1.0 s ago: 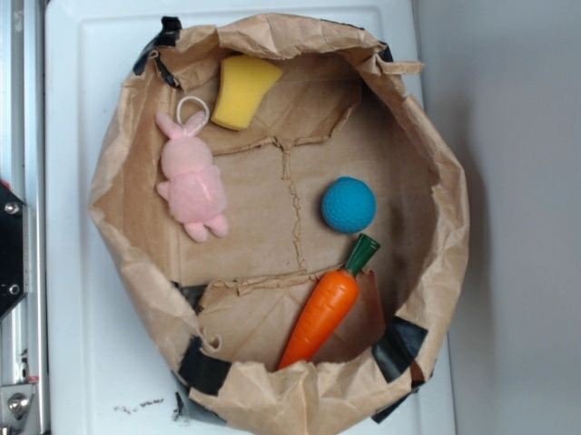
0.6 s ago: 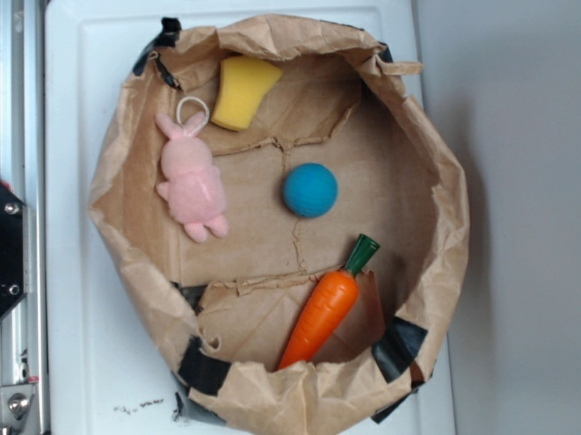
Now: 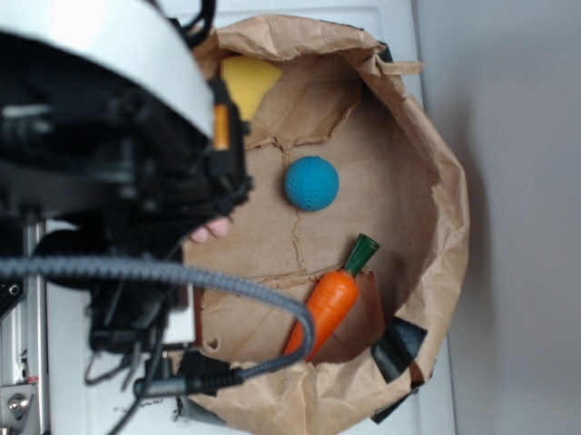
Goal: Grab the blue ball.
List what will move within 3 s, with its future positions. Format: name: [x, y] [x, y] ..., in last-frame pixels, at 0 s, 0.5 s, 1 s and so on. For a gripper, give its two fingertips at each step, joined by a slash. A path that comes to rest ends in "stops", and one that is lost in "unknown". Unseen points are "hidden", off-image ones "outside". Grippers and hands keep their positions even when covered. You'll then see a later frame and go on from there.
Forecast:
blue ball: [311, 183] [312, 187] hidden [312, 188] [301, 193] [287, 200] [273, 206]
orange toy carrot: [326, 306] [326, 306] [326, 306] [326, 306] [332, 305] [341, 304] [349, 303]
robot's right gripper: [184, 183]/[189, 328] [192, 182]/[198, 326] [305, 179]/[327, 276] [319, 166]/[369, 243] [304, 173]/[346, 247] [288, 194]/[317, 250] [272, 207]/[292, 247]

